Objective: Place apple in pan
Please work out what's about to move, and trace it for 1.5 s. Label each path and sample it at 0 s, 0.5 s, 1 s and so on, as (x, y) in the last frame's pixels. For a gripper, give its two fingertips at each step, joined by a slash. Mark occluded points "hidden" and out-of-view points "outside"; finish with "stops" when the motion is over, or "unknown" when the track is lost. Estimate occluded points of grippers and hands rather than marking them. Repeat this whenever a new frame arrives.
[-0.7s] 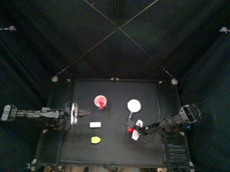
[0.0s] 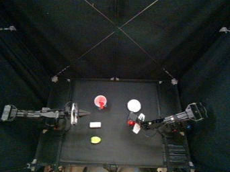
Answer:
red apple: (131, 123) (135, 112) (136, 107) (135, 108)
robot's right gripper: (128, 125)/(131, 118) (132, 111)/(137, 106) (132, 109)/(137, 104) (132, 109)/(137, 104)

